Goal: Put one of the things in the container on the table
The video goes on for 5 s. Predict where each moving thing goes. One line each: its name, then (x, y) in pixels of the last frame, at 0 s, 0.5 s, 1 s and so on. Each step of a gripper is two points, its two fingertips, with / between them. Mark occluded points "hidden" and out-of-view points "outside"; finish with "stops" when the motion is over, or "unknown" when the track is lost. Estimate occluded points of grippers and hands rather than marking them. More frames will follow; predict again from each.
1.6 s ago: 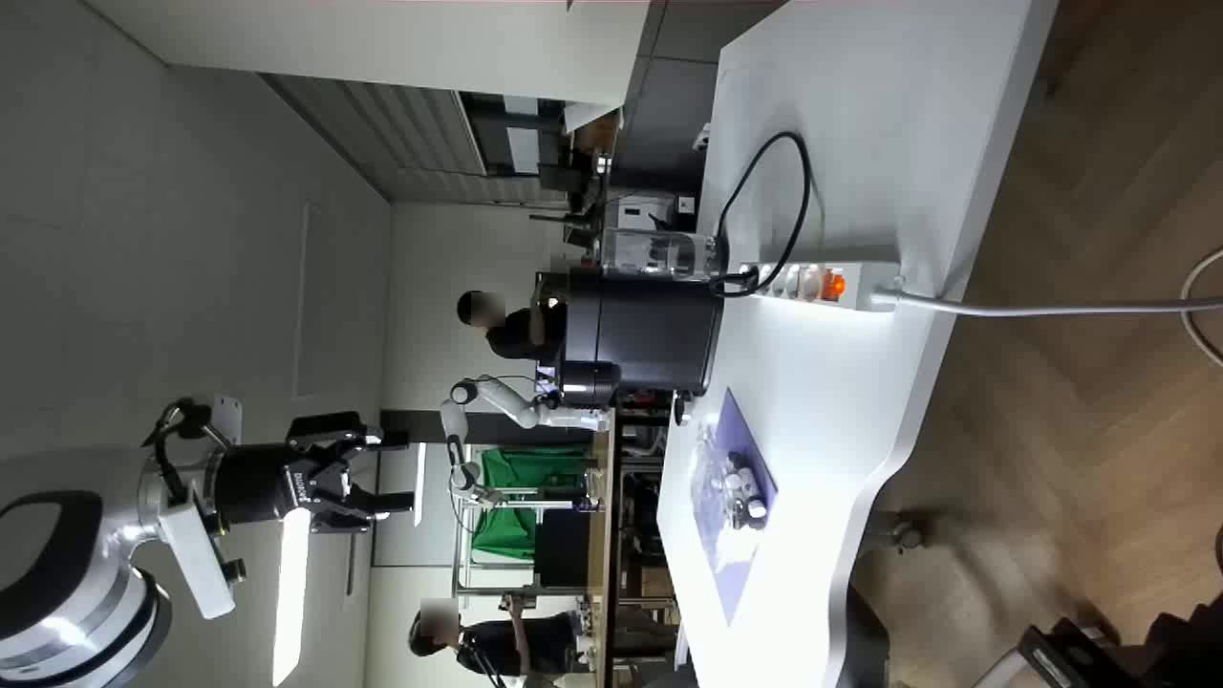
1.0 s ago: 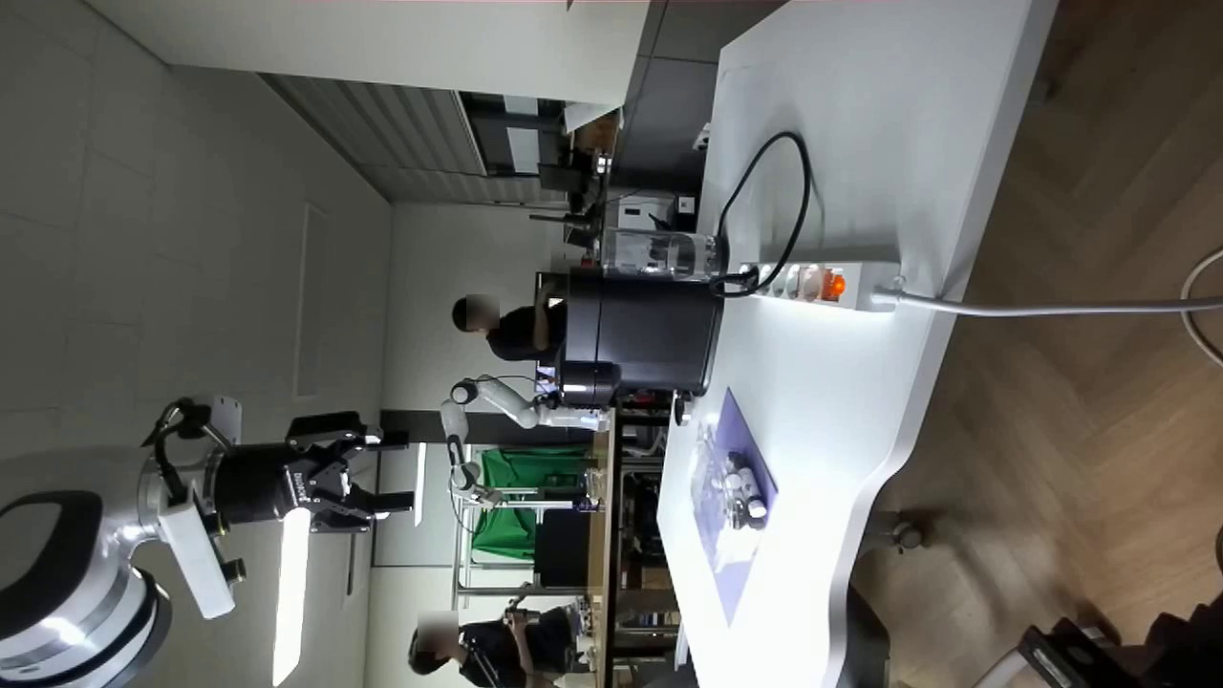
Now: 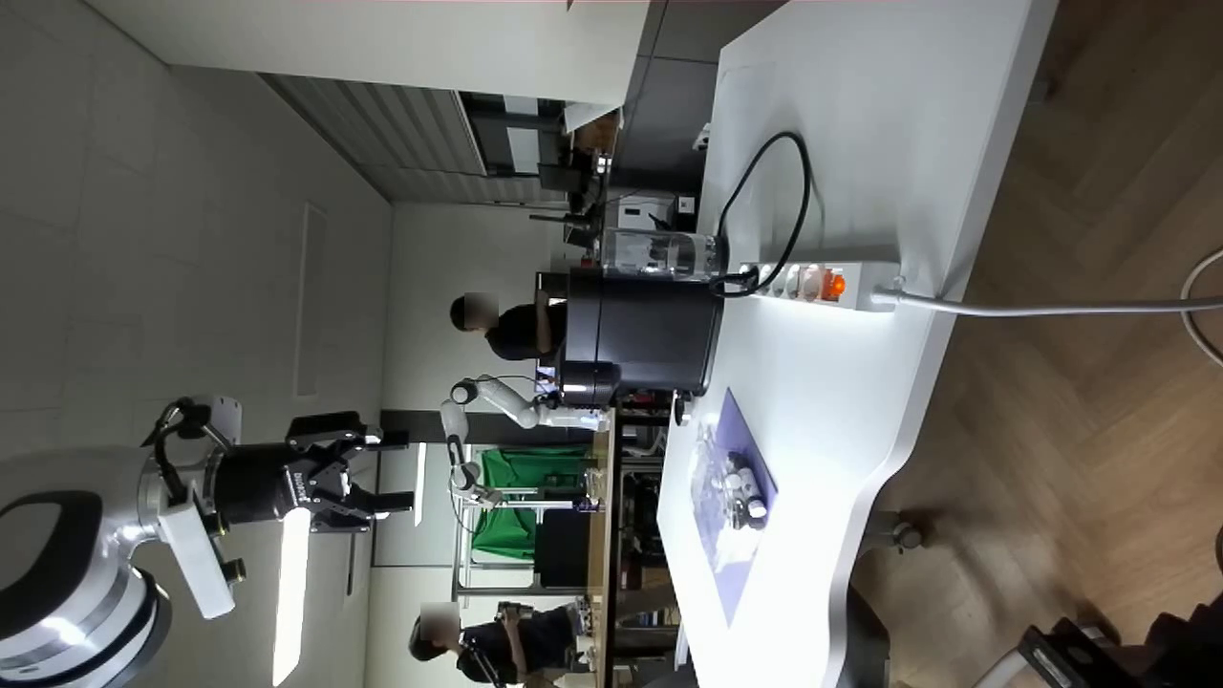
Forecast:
gripper: (407, 438)/(412, 495) (410, 434)/(414, 492) (487, 410)/(475, 473) (596, 415)/(578, 473) (678, 412)/(659, 466) (710, 404)/(689, 454) (716, 412)/(693, 459) (713, 418)/(691, 464) (714, 419)/(692, 465) (709, 415)/(691, 463) (701, 422)/(682, 469)

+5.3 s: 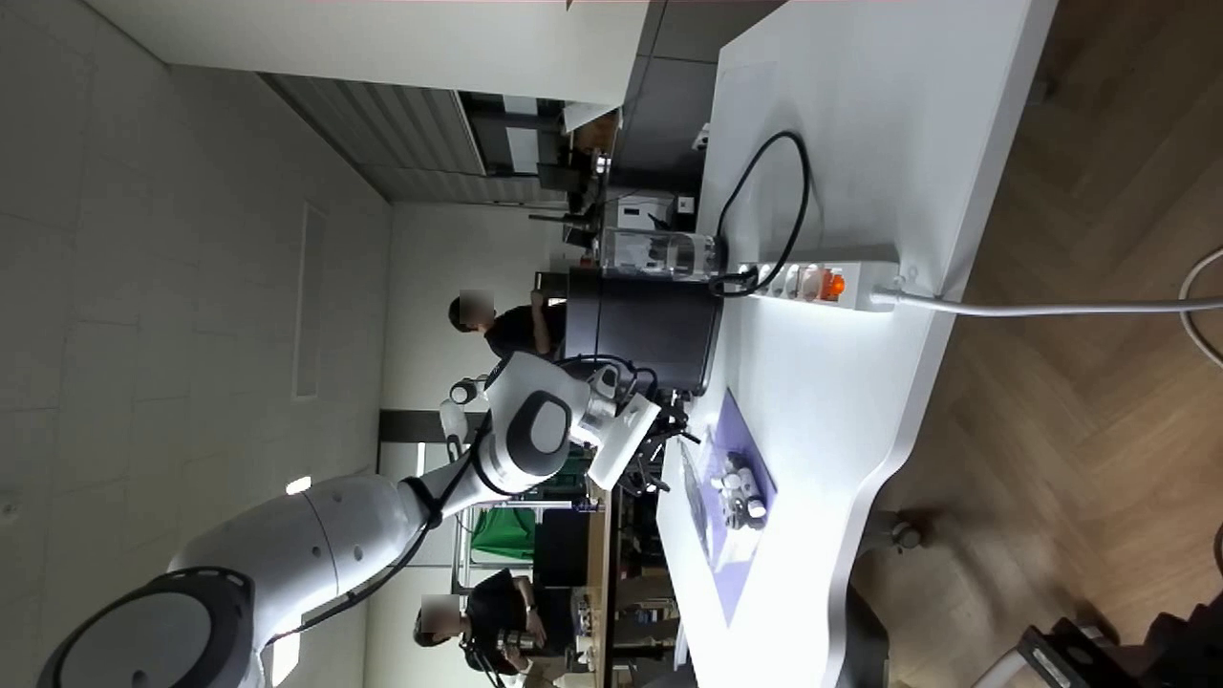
gripper: (698, 439)/(671, 483) (653, 483)/(611, 515) (629, 547)/(585, 575) (667, 497)/(634, 538) (689, 456)/(670, 505) (708, 461)/(692, 513) (716, 467)/(701, 519) (718, 482)/(711, 508) (719, 481)/(710, 513) (720, 473)/(709, 527) (721, 480)/(714, 517)

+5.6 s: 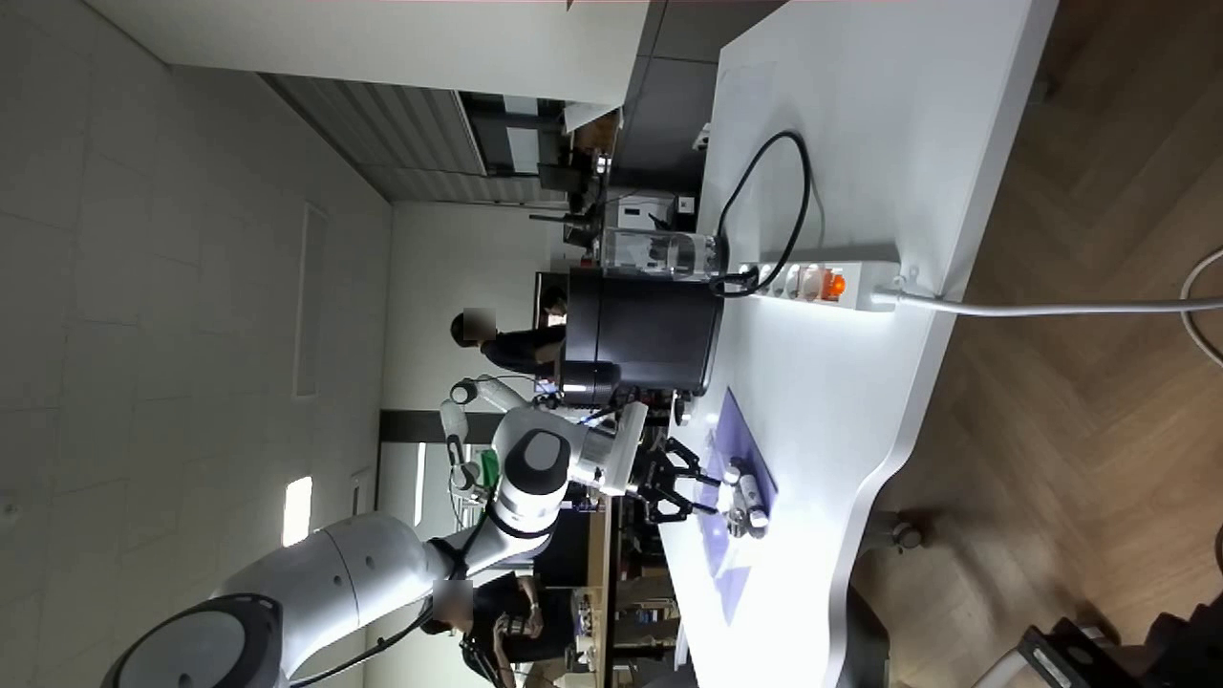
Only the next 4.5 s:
small white bottle: (728, 489) (730, 487) (728, 487) (710, 491) (697, 463) (684, 433) (694, 416) (714, 415) stops
gripper: (719, 484)/(715, 509) (725, 476)/(717, 526) (727, 479)/(725, 509) (711, 485)/(709, 500) (644, 442)/(641, 457) (664, 413)/(664, 428) (695, 416)/(697, 429) (710, 414)/(713, 431) (679, 402)/(683, 441) unknown

